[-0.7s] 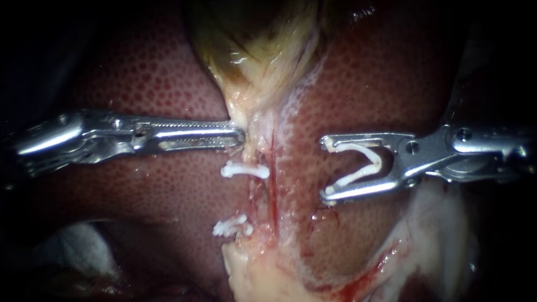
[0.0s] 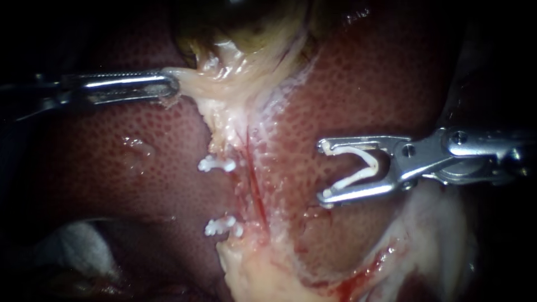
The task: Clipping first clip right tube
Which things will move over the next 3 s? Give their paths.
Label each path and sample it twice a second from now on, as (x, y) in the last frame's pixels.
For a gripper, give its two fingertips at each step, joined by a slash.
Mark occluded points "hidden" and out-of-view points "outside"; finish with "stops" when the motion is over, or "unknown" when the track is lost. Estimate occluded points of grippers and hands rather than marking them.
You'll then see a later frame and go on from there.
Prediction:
white surgical clip: (353, 169) (326, 180) (306, 194) (286, 208) (265, 222) stops
right gripper: (319, 144)/(320, 202) (296, 156)/(295, 211) (279, 173)/(277, 222) (263, 190)/(258, 233) (246, 207)/(239, 243) (243, 222)/(239, 231) (243, 222)/(239, 231)

